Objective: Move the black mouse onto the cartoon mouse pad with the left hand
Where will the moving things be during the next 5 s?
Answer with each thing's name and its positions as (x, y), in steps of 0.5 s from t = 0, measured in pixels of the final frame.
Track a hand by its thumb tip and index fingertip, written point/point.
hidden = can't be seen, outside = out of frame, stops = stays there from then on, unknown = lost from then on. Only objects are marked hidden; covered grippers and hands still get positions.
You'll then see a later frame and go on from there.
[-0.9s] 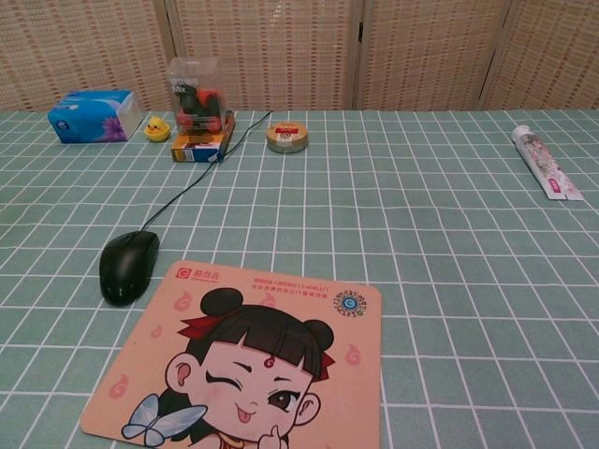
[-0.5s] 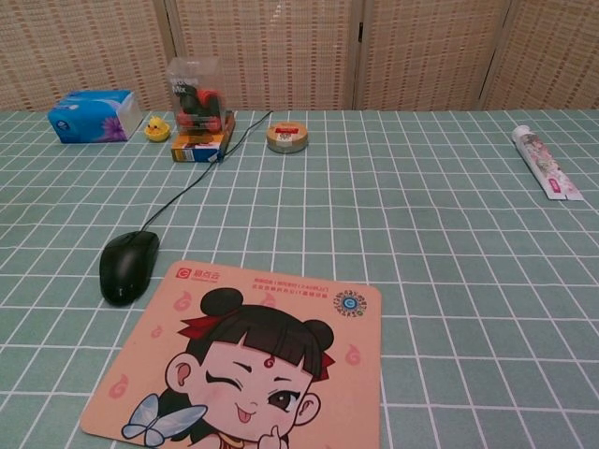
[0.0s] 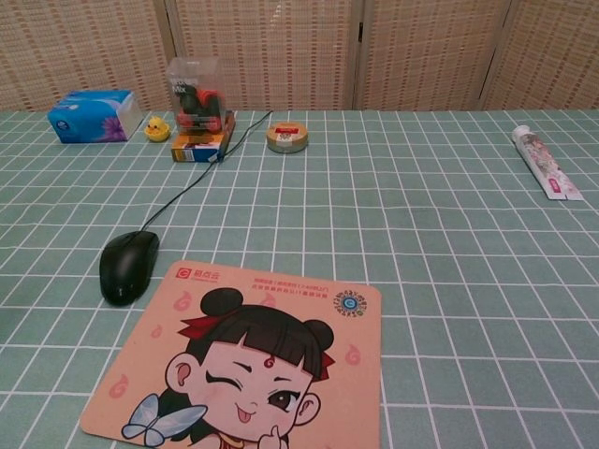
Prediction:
black wired mouse: (129, 268) (129, 268) (129, 268) (129, 268) (129, 268) (129, 268) (129, 268) (129, 268) (132, 268) (151, 281) (203, 313)
left robot hand: outside (33, 247)/(118, 175) (48, 253)/(138, 195) (65, 258)/(161, 219) (77, 265)/(176, 236) (90, 273)/(188, 249) (96, 278)/(171, 257) (99, 279)/(159, 260) (103, 279)/(163, 258) (120, 293)/(182, 268) (171, 321)/(225, 303)

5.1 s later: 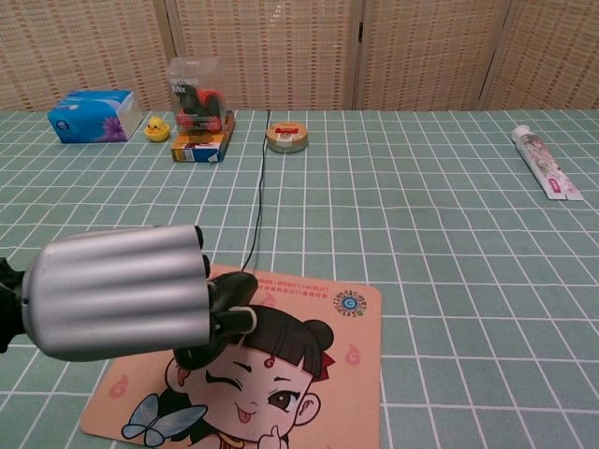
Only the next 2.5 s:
black wired mouse: (214, 320) (242, 332) (255, 338) stops
left robot hand: (182, 326)/(234, 311) (212, 339)/(261, 326) (208, 347)/(305, 330) (147, 309)/(251, 268) (66, 244)/(135, 169) (0, 213)/(20, 133)

